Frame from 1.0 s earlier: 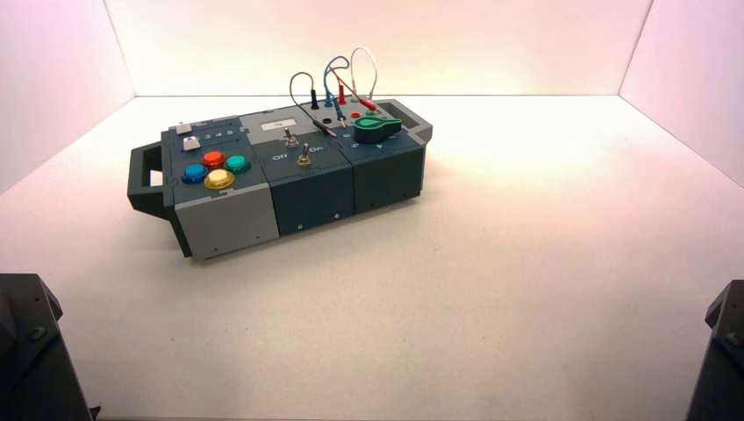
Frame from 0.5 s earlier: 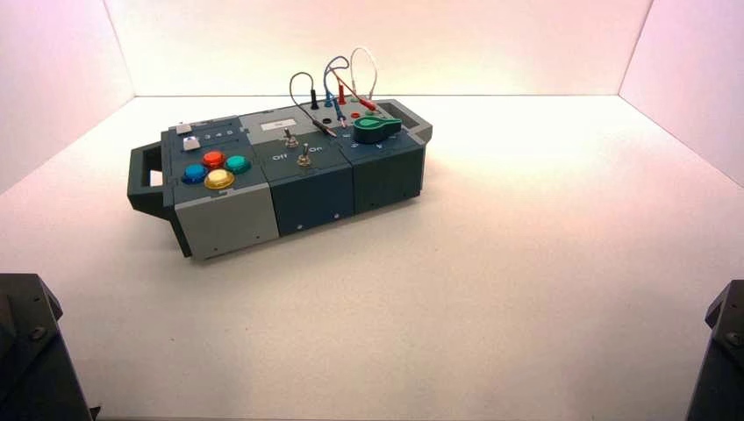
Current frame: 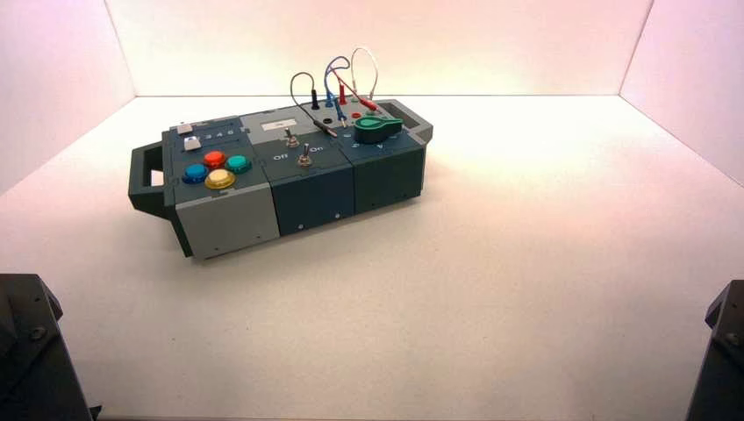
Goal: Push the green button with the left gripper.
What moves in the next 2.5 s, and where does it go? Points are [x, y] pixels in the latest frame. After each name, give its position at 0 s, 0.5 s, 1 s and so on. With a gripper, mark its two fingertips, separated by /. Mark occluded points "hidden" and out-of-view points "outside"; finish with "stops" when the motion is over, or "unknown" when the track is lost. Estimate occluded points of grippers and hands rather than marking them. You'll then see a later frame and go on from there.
left gripper: outside [221, 73]/[227, 72] [231, 136]/[237, 134] [235, 153]/[241, 151] [238, 163]/[243, 161] [241, 164]/[245, 163]

